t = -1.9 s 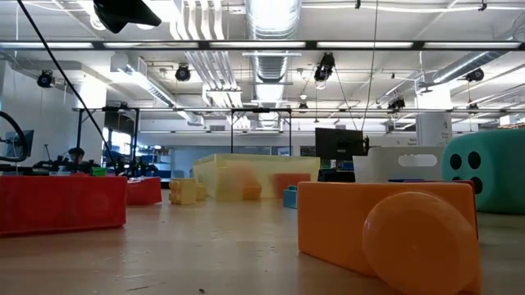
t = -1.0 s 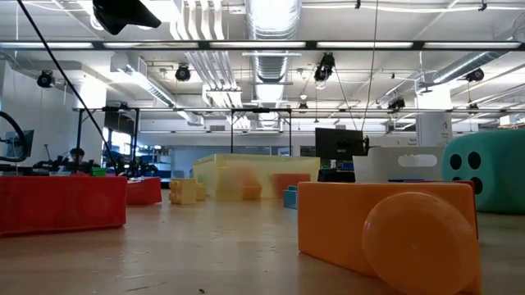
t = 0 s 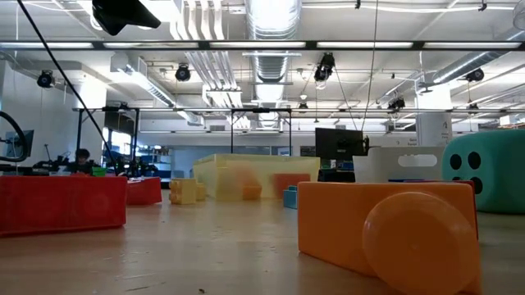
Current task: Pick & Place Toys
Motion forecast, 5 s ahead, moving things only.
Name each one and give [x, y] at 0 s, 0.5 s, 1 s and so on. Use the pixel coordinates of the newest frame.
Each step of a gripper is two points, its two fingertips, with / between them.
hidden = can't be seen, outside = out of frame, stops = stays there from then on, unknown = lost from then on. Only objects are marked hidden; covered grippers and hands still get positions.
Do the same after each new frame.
robot's left gripper: [159, 24]/outside [159, 24]/outside [159, 23]/outside [160, 23]/outside [159, 24]/outside [159, 24]/outside [159, 24]/outside [163, 25]/outside [164, 28]/[157, 3] [157, 37]/[151, 15] [154, 42]/[148, 20]
robot's right gripper: outside outside outside outside outside outside outside outside outside outside/[373, 28] [397, 124]/[369, 131]

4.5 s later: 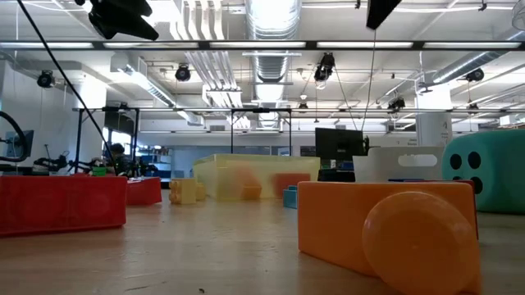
pale yellow block: hidden hidden hidden hidden hidden hidden hidden [335, 91] [303, 91] [280, 123] [269, 149]
robot's left gripper: [157, 37]/[151, 15] [154, 42]/[148, 20] [154, 42]/[148, 20] [154, 42]/[148, 20] [154, 42]/[148, 20] [154, 42]/[148, 20] [151, 45]/[145, 25] [152, 44]/[146, 22] [152, 44]/[146, 22] [147, 48]/[139, 27] [145, 49]/[135, 27]
robot's right gripper: outside/[373, 28] [397, 124]/[369, 131] [383, 187]/[388, 181] [376, 197]/[383, 187] [382, 213]/[387, 202] [383, 209]/[385, 205] [355, 159]/[357, 159] [331, 88]/[336, 94] [283, 86]/[289, 92] [252, 132]/[259, 135] [260, 150]/[264, 152]

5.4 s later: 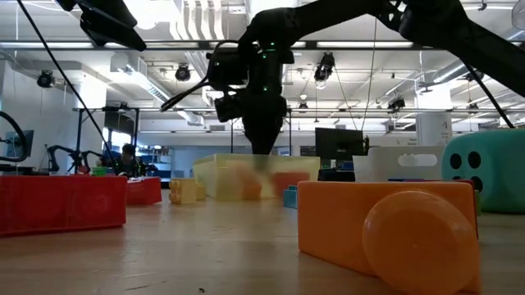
pale yellow block: [263, 166] [266, 184] [268, 187] hidden hidden hidden hidden hidden hidden hidden hidden
robot's right gripper: [258, 168]/[257, 169] [261, 185]/[260, 185] [265, 188]/[265, 188] [265, 187]/[267, 188] [275, 167]/[274, 167] [305, 77]/[297, 91] [397, 77]/[369, 94] [432, 115]/[381, 121] [431, 130]/[381, 134] [410, 124]/[381, 127] [350, 75]/[338, 83]

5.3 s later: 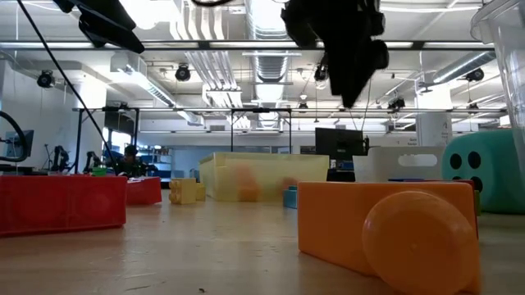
curved yellow block: hidden hidden hidden hidden [473, 200] [481, 201] [481, 201] [481, 201] [484, 201] [489, 201] [493, 202]
robot's right gripper: [338, 94]/[348, 105] [386, 152]/[391, 155] [397, 170]/[402, 168] [406, 190]/[409, 183] [422, 200]/[422, 190] [445, 159]/[425, 162] [491, 174]/[454, 174] [486, 183]/[440, 184] [481, 192]/[435, 190] [490, 180]/[439, 182] [477, 186]/[431, 186]

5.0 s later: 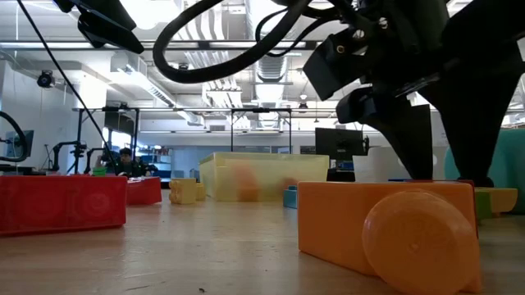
green block: [475, 206] hidden hidden hidden hidden [349, 76] [276, 88] [263, 133] [268, 167] [265, 174] [265, 175]
robot's right gripper: [477, 186]/[431, 186] [471, 189]/[427, 187] [486, 211]/[440, 204] [470, 212]/[449, 209] [463, 195]/[445, 194] [344, 64]/[336, 69] [256, 68]/[257, 70] [263, 134]/[265, 136] [263, 168]/[266, 169] [261, 175]/[264, 176] [261, 175]/[264, 176]

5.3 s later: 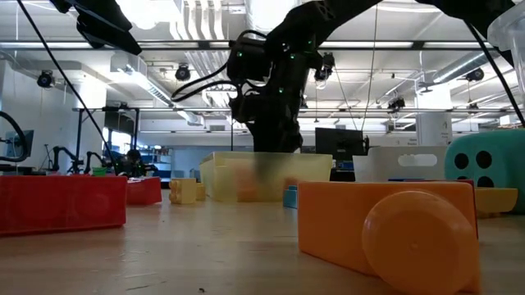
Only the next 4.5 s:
red block: [141, 191] [141, 191] [141, 191] [141, 191] [141, 191] [143, 191] [151, 190] [153, 190] [151, 190] [147, 191]
robot's left gripper: [140, 53]/[129, 31] [140, 53]/[129, 31] [143, 49]/[133, 26] [155, 47]/[154, 26] [163, 94]/[148, 86] [151, 151]/[130, 159] [154, 171]/[128, 184] [162, 173]/[132, 186] [168, 178]/[137, 192] [163, 192]/[128, 206]
robot's right gripper: [257, 174]/[267, 178] [256, 173]/[268, 178] [265, 130]/[275, 140] [299, 75]/[294, 94] [306, 42]/[289, 71] [330, 32]/[300, 66] [367, 35]/[320, 70] [371, 46]/[325, 79] stops

